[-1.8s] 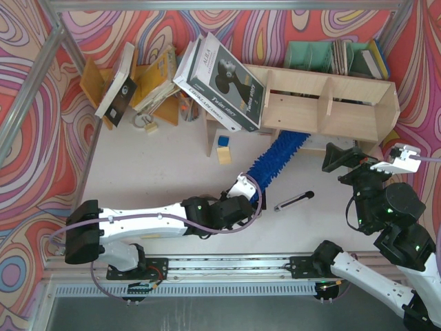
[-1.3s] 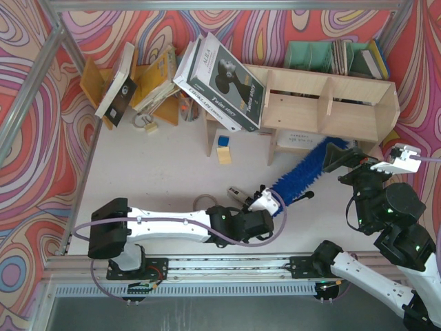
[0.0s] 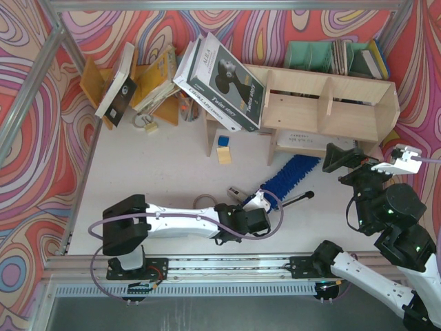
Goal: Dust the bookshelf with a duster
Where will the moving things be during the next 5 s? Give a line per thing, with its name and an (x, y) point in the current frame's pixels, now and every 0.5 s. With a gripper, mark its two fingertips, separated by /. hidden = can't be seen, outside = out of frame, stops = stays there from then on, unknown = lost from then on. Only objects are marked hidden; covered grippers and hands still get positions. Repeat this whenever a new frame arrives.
blue microfiber duster: (276, 190) (267, 188) (261, 187) (271, 188) (294, 190) (289, 189) (295, 189) (289, 188) (298, 191) (299, 195) (291, 191)
robot's left gripper: (234, 226)/(239, 230) (233, 221)/(239, 225) (232, 223)/(238, 226) (241, 220)/(247, 224) (260, 222)/(265, 227) (250, 217)/(255, 222) (264, 216)/(269, 221) (250, 216)/(254, 220) (264, 216)/(268, 221) (260, 222)/(264, 227) (260, 218)/(264, 223)
robot's right gripper: (331, 144)/(358, 152) (330, 144)/(358, 152) (326, 149)/(356, 155) (322, 157)/(351, 159) stops

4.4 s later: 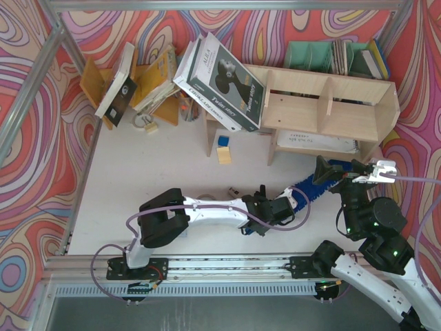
blue microfiber duster: (300, 195) (297, 193) (277, 187) (262, 186) (258, 186) (259, 186) (257, 185) (254, 187) (254, 188) (257, 190) (264, 185)
robot's left gripper: (260, 222)/(264, 227) (260, 217)/(265, 222) (245, 219)/(250, 223) (232, 220)/(237, 224) (228, 223)/(234, 226) (228, 223)/(233, 227) (228, 221)/(234, 225) (227, 221)/(233, 225) (227, 220)/(232, 224) (227, 224)/(233, 228) (233, 220)/(239, 224)

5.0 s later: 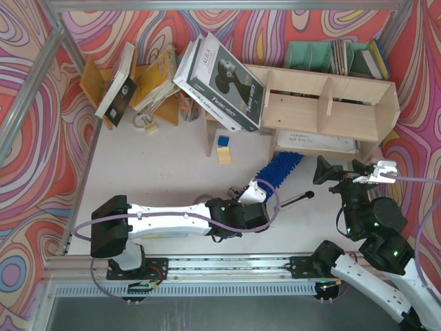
blue microfiber duster: (265, 185) (291, 188) (303, 191) (288, 192) (268, 198) (237, 195) (203, 185) (205, 179) (203, 172) (202, 168) (220, 168)
robot's left gripper: (233, 219)/(239, 224) (255, 217)/(260, 222) (266, 219)/(271, 224) (247, 223)/(252, 228) (227, 230)/(232, 235) (196, 235)/(202, 240) (175, 231)/(181, 234) (187, 223)/(194, 225) (187, 210)/(194, 212) (186, 210)/(193, 211) (208, 206)/(214, 207)

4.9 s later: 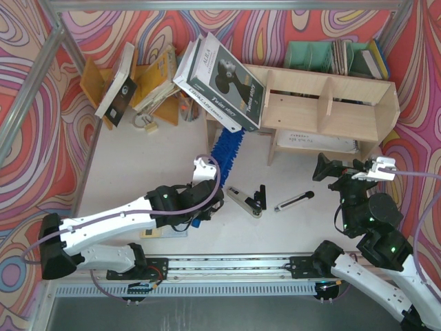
blue microfiber duster: (220, 168) (224, 168) (228, 168) (233, 167) (236, 167) (239, 167) (237, 168) (226, 170) (244, 170) (247, 173) (246, 174)
robot's left gripper: (204, 207)/(210, 209) (204, 205)/(211, 207) (198, 207)/(205, 208) (217, 206)/(223, 208) (197, 205)/(204, 207) (212, 204)/(219, 205) (224, 204)/(231, 206) (211, 207)/(218, 208) (231, 209)/(237, 211) (231, 214)/(237, 216) (228, 215)/(234, 217)

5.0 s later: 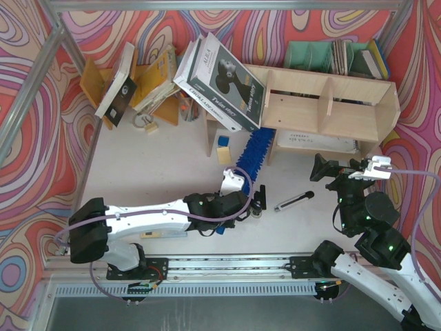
robot's left gripper: (228, 215)/(234, 217) (229, 219)/(235, 221) (225, 221)/(231, 223) (222, 214)/(229, 216) (221, 219)/(227, 222) (219, 212)/(226, 214) (221, 220)/(227, 222) (218, 211)/(224, 213) (220, 220)/(226, 223) (219, 214)/(226, 217) (219, 226)/(225, 229)

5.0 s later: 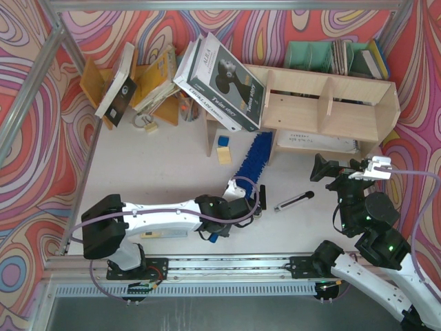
blue microfiber duster: (243, 181) (227, 177) (218, 173) (211, 169) (203, 165) (204, 165) (206, 164) (218, 166) (230, 169) (235, 171) (224, 177)
robot's left gripper: (219, 226)/(225, 229) (208, 217)/(214, 219) (190, 217)/(196, 218) (193, 221)/(200, 222) (191, 204)/(198, 205) (194, 212)/(201, 213) (194, 201)/(201, 202) (199, 201)/(206, 203) (224, 209)/(231, 212) (215, 206)/(222, 208) (204, 212)/(210, 215)

